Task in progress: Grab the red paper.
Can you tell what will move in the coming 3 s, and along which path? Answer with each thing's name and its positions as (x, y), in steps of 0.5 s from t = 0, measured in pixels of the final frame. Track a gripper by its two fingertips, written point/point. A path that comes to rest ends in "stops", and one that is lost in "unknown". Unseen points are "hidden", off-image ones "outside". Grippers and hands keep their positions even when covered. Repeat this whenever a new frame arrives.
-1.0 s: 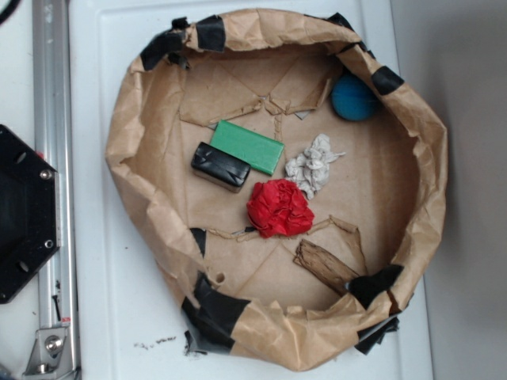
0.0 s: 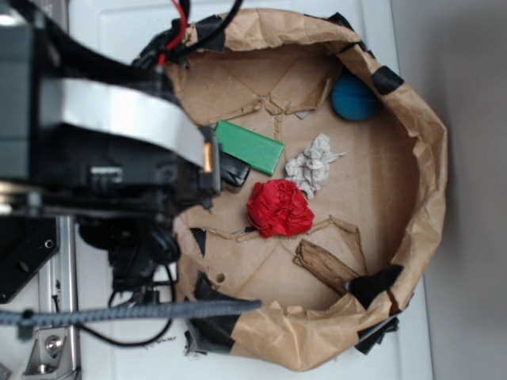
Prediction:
crumpled red paper: (280, 208) (280, 208) (280, 208) hidden hidden hidden (306, 158)
black robot gripper: (164, 101)/(151, 230) (221, 105)/(216, 231) (273, 116)/(273, 236) (277, 159)/(273, 244) (278, 181)/(270, 239) (310, 148)/(307, 200) (329, 128)/(329, 176)

